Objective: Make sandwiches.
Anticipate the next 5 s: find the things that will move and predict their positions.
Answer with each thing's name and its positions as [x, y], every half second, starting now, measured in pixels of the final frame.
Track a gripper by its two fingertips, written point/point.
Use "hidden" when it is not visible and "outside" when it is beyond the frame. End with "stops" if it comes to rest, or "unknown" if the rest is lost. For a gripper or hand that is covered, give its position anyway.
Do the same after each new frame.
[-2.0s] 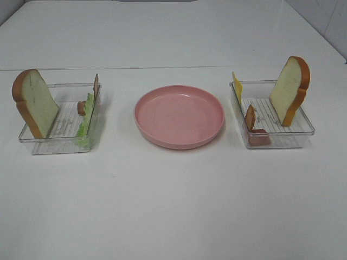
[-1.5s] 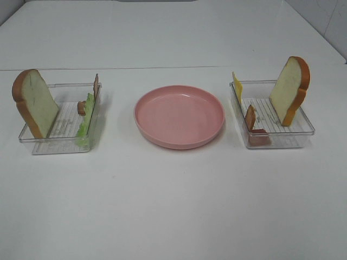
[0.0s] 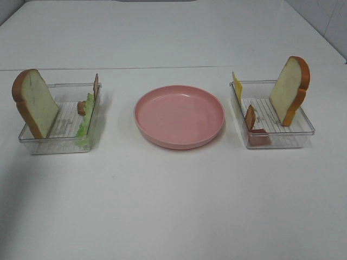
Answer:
white bread slice: [35, 103] [35, 103] [35, 103] [35, 103] [35, 103] [31, 91] [28, 78] [24, 54] [82, 20] [152, 31] [185, 79]
left gripper: outside outside [0, 75]/[29, 73] [0, 85]/[45, 83] [4, 99]/[54, 96] [7, 84]/[43, 82] [11, 69]/[32, 67] [8, 45]/[20, 43] outside [140, 13]/[150, 9] [173, 71]/[183, 66]

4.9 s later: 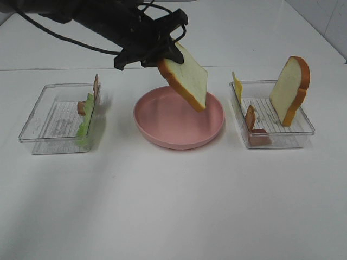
white bread slice: [184, 76] [187, 94] [185, 101] [183, 108] [177, 114] [175, 116] stops
left gripper: [173, 68]/[182, 63] [176, 88]/[185, 82] [166, 95]/[191, 84] [156, 102]/[197, 85] [144, 83]/[188, 75] [126, 49]/[171, 50] [80, 34]/[130, 40] [42, 61]/[95, 65] [54, 91]/[104, 94] [64, 112]/[107, 115] [80, 112]/[97, 113]

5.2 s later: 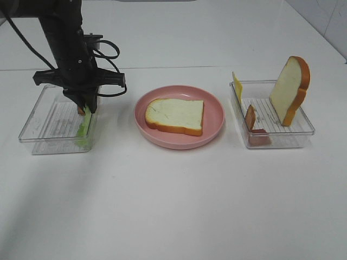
green lettuce leaf: [86, 119] [85, 113] [129, 71] [175, 48] [205, 68] [196, 85] [187, 102] [181, 114] stops
left gripper: [87, 112]/[93, 113] [86, 104]/[92, 106] [126, 61]/[131, 62] [170, 38]/[174, 38] [198, 61]/[205, 58] [182, 78]/[199, 72] [167, 95]/[193, 86] [149, 91]/[186, 81] [124, 45]/[170, 39] [86, 39]/[135, 39] [68, 62]/[117, 64]

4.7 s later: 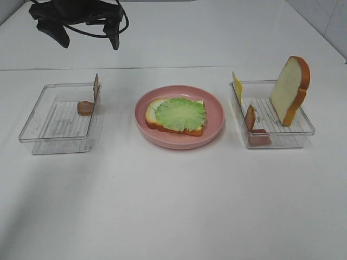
bacon strip: [91, 99] [91, 99] [91, 99] [91, 99] [91, 99] [111, 78] [138, 51] [159, 64] [178, 84] [192, 102] [181, 108]
left gripper: [66, 48]/[116, 50] [70, 74]/[117, 76] [74, 93]/[119, 94] [81, 95]/[113, 93] [90, 93]/[99, 92] [110, 70]/[113, 69] [133, 39]/[137, 38] [151, 54]/[155, 53] [168, 77]/[172, 76] [179, 97]/[183, 95] [166, 105]/[169, 103]

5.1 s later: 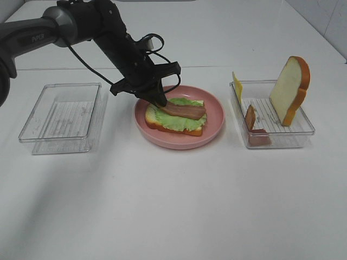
left gripper: [162, 107]/[165, 105] [144, 77]/[184, 65] [124, 30]/[170, 21] [76, 20]/[122, 18] [16, 52]/[44, 54] outside outside outside outside outside outside

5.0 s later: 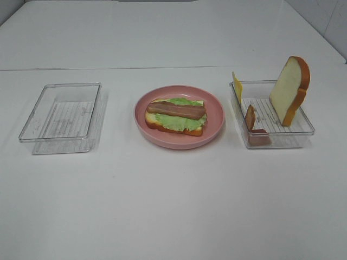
right gripper: outside outside outside outside outside outside [319, 72]/[343, 64] [274, 82]/[327, 72] [248, 104]/[297, 96] [237, 117]/[280, 113] [237, 124]/[273, 121]

